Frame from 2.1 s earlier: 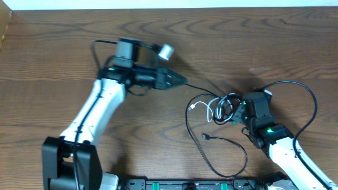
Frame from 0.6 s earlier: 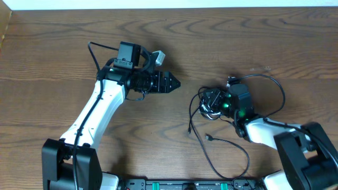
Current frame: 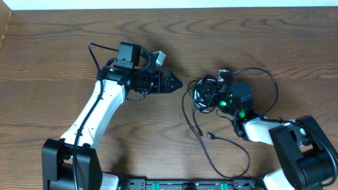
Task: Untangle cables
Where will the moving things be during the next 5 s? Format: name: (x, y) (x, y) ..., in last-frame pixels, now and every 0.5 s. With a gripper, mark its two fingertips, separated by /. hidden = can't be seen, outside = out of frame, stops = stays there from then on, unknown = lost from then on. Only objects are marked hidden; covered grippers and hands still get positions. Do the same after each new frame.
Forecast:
white cable: (203, 94) (202, 95) (201, 94) (201, 96) (201, 98) (199, 91) (184, 83) (140, 92) (142, 89) (155, 91) (176, 98)
long black cable: (212, 130) (212, 130) (211, 130) (210, 130) (211, 130) (210, 127) (180, 110) (147, 117) (145, 120) (152, 122) (164, 127)
short black cable: (201, 101) (203, 101) (203, 100) (203, 102) (203, 102) (203, 98) (193, 91) (164, 104) (167, 97) (179, 96) (197, 109)
robot's left gripper: (166, 87)/(182, 85) (173, 88)/(183, 89) (189, 96)/(196, 99) (190, 94)/(197, 96) (194, 94)/(194, 94) (170, 95)/(171, 95) (131, 89)/(132, 88) (118, 85)/(119, 84) (130, 77)/(130, 77) (157, 81)/(157, 81) (167, 89)/(167, 89)
robot's right gripper: (196, 87)/(196, 87) (198, 90)/(198, 90) (197, 86)/(197, 86) (197, 88)/(197, 88) (197, 86)/(197, 86) (212, 82)/(212, 82) (232, 82)/(232, 82) (237, 86)/(237, 86) (215, 91)/(216, 92) (197, 90)/(199, 89) (189, 89)/(194, 86)

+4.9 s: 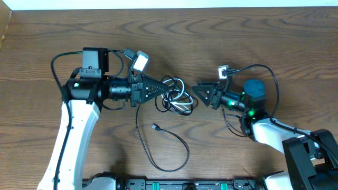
white cable: (177, 97) (170, 100) (169, 101) (167, 104) (168, 107) (176, 103) (200, 88) (243, 79) (244, 75) (229, 72) (226, 72)
long black cable: (165, 127) (162, 129) (161, 129) (160, 129) (160, 130) (166, 129) (181, 122) (208, 107) (211, 102) (199, 105) (191, 108)
short black cable: (198, 108) (193, 110) (193, 111) (190, 113) (191, 115) (200, 115) (220, 112) (252, 112) (254, 112) (240, 111) (232, 110)
robot's left gripper: (167, 88)/(167, 88) (167, 90)/(167, 90) (167, 90)/(167, 90) (167, 90)/(167, 91) (167, 91)/(168, 91) (176, 97)/(176, 97) (166, 98)/(167, 99) (141, 94)/(144, 94) (138, 91)/(155, 85) (170, 90)/(188, 90) (185, 91)/(202, 95)
robot's right gripper: (193, 88)/(197, 85) (184, 91)/(189, 87) (177, 95)/(183, 90) (172, 94)/(178, 89) (169, 96)/(174, 92) (173, 94)/(173, 94) (216, 64)/(216, 64) (264, 55)/(264, 55) (248, 60)/(248, 60) (234, 46)/(234, 46) (233, 48)/(233, 48)

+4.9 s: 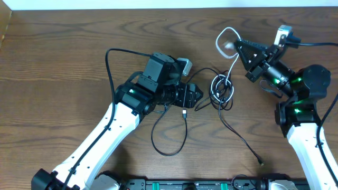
white cable: (224, 69) (234, 84) (233, 84) (232, 83) (232, 82) (231, 77) (230, 77) (233, 77) (229, 92) (219, 96) (217, 97)
long black cable: (190, 108) (194, 106) (194, 106) (194, 106) (194, 105) (193, 105) (193, 105) (192, 104) (185, 110) (179, 113) (176, 113)
short black cable: (230, 110) (240, 110) (240, 110) (240, 110) (239, 109) (238, 107) (238, 107) (237, 107) (230, 112) (223, 111) (220, 107)
robot's left gripper: (185, 91)/(202, 94) (179, 92)/(197, 95) (178, 92)/(196, 95) (178, 92)/(196, 95) (178, 92)/(196, 95) (178, 92)/(196, 95) (177, 91)/(195, 94) (176, 93)/(194, 96) (175, 94)/(194, 97) (178, 94)/(196, 97) (188, 93)/(206, 97)
robot's right gripper: (235, 44)/(235, 44) (252, 74)/(261, 78) (256, 90)/(275, 103) (245, 111)/(251, 113) (230, 102)/(235, 101) (226, 95)/(231, 95) (224, 96)/(232, 94) (221, 94)/(224, 93) (214, 96)/(214, 96) (212, 80)/(212, 80) (209, 77)/(209, 77)

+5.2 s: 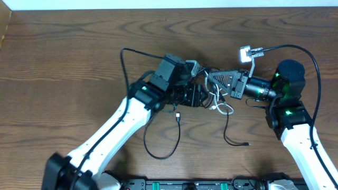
white cable: (218, 98) (205, 98) (163, 88) (185, 85) (190, 86) (191, 88) (191, 88) (189, 88) (186, 88) (180, 88) (173, 87)
long black cable: (176, 113) (165, 117) (135, 127) (148, 120) (151, 119) (151, 119) (151, 119) (150, 120) (149, 121) (146, 121) (144, 120)
short black cable: (220, 105) (206, 108) (169, 100) (191, 94) (196, 94) (196, 96) (196, 96) (194, 97) (188, 99) (183, 99) (179, 98)
robot's left gripper: (196, 94)/(206, 96) (160, 100)/(161, 100) (147, 88)/(148, 88) (178, 75)/(179, 75) (184, 78)/(185, 78) (184, 78)/(185, 78) (184, 78)/(185, 78) (184, 78)/(185, 78) (184, 78)/(185, 78) (186, 79)/(187, 79) (189, 80)/(189, 80)
robot's right gripper: (209, 75)/(209, 75) (228, 70)/(228, 70) (249, 77)/(251, 78) (223, 90)/(228, 89) (215, 82)/(219, 80) (199, 82)/(202, 81) (204, 74)/(208, 73) (196, 82)/(200, 81) (192, 91)/(196, 91) (191, 89)/(195, 90) (185, 82)/(189, 83)

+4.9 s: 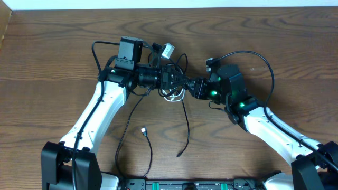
white cable: (173, 87) (174, 86) (187, 83) (183, 74) (176, 79) (172, 82) (172, 83) (172, 83) (174, 83) (189, 79) (203, 78)
long black cable: (144, 120) (145, 119) (151, 115) (150, 107) (148, 109) (147, 112) (146, 113) (146, 113) (147, 113) (154, 108) (165, 100)
short black cable: (180, 98) (181, 97) (194, 90) (189, 83) (186, 90) (185, 95) (186, 96) (186, 96) (188, 95) (203, 89) (216, 85)
robot's left gripper: (187, 80)/(188, 80) (195, 79)/(195, 79) (196, 72)/(196, 72) (168, 59)/(168, 58) (171, 60)/(171, 60) (173, 60)/(174, 60) stops
robot's right gripper: (184, 82)/(189, 83) (181, 93)/(185, 94) (201, 93)/(201, 93) (243, 87)/(243, 87) (226, 74)/(232, 74) (188, 99)/(191, 94) (185, 90)/(192, 84) (185, 85)/(192, 79) (187, 83)/(192, 80) (206, 72)/(206, 72) (259, 72)/(259, 72)

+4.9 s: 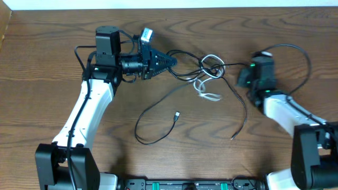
white cable: (210, 77) (178, 81) (179, 84) (179, 84) (178, 84) (177, 84) (181, 94) (184, 108) (178, 104) (176, 105) (175, 105)
long black cable: (172, 99) (140, 107) (132, 109) (135, 115) (137, 117) (137, 117) (138, 117) (136, 123) (133, 125) stops
short black cable: (223, 84) (189, 87) (185, 93) (188, 108) (189, 113) (190, 115) (192, 115) (195, 109) (188, 110) stops
robot's left gripper: (175, 61)/(175, 61) (173, 65)/(173, 65) (176, 65)/(176, 64) (181, 65)/(181, 64) (182, 66)/(182, 65) (183, 67)/(183, 66) (170, 65)/(170, 64) (152, 86)/(153, 84) (151, 88)/(152, 87) stops
robot's right gripper: (250, 71)/(250, 71) (266, 72)/(269, 74) (219, 79)/(222, 80) (183, 100)/(189, 98) (176, 103)/(183, 97) (179, 98)/(179, 98) (190, 104)/(190, 104) (189, 97)/(189, 97) (188, 106)/(191, 103) (177, 116)/(183, 109) (178, 112)/(181, 106)

